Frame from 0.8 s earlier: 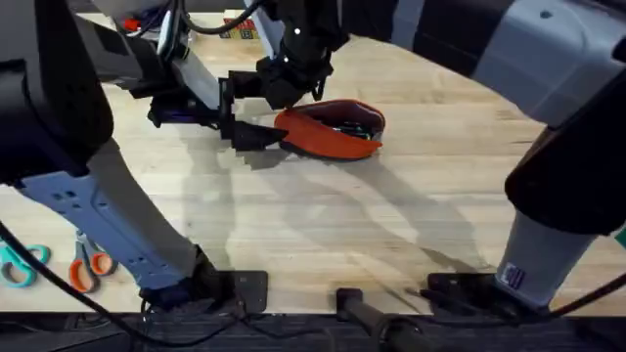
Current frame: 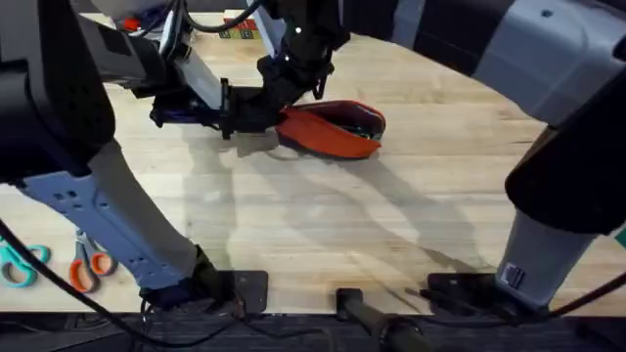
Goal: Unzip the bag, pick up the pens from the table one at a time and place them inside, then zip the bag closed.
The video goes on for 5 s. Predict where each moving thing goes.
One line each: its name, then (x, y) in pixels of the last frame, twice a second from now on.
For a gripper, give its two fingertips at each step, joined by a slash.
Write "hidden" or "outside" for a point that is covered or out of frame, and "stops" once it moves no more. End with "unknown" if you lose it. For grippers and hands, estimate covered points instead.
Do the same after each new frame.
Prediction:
robot's right gripper: (285, 101)/(285, 101) (297, 99)/(297, 99) (312, 96)/(312, 96) (328, 95)/(328, 95) (342, 95)/(343, 95) (363, 97)/(363, 97) (380, 100)/(380, 100) (396, 100)/(396, 100) (403, 104)/(403, 104) (408, 112)/(408, 112) (409, 117)/(409, 117)

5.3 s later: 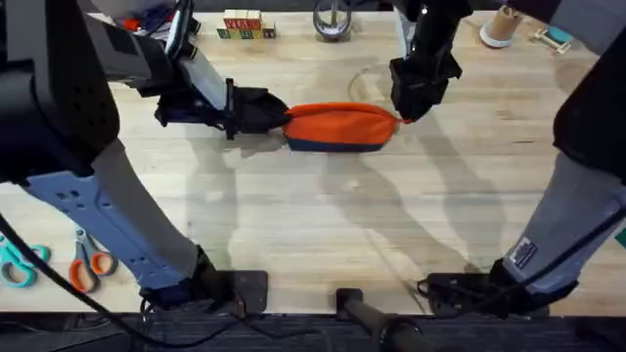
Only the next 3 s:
robot's left gripper: (290, 112)/(290, 112) (287, 112)/(287, 112) (287, 112)/(287, 112) (287, 112)/(287, 112) (287, 112)/(287, 112) (282, 96)/(287, 127) (278, 93)/(283, 122)
robot's right gripper: (412, 116)/(413, 116) (408, 106)/(456, 95) (412, 89)/(463, 78) (423, 63)/(483, 57) (419, 90)/(478, 86) (395, 107)/(450, 102) (389, 112)/(443, 104)

